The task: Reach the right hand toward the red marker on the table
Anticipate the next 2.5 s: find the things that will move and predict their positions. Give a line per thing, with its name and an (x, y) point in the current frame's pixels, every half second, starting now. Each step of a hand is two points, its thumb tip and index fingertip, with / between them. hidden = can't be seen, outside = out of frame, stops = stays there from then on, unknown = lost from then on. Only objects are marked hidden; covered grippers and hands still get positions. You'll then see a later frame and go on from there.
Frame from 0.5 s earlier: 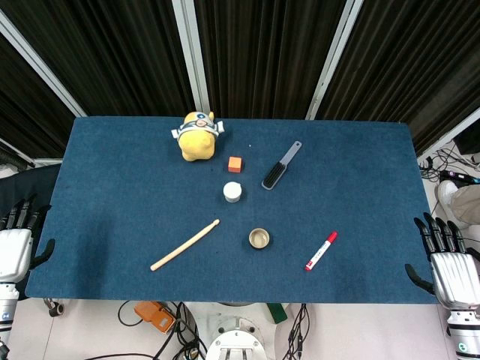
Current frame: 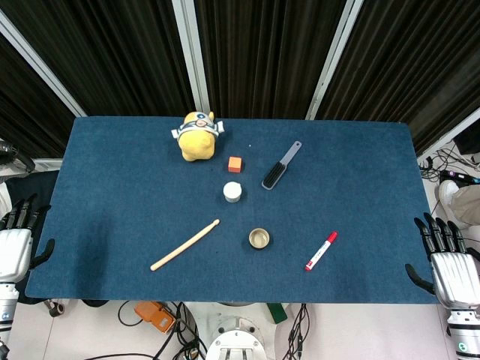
right robot hand: (407, 265)/(416, 218) (389, 259)/(386, 220) (353, 256)/(340, 229) (333, 259)/(322, 239) (330, 258)/(321, 241) (324, 256)/(317, 243)

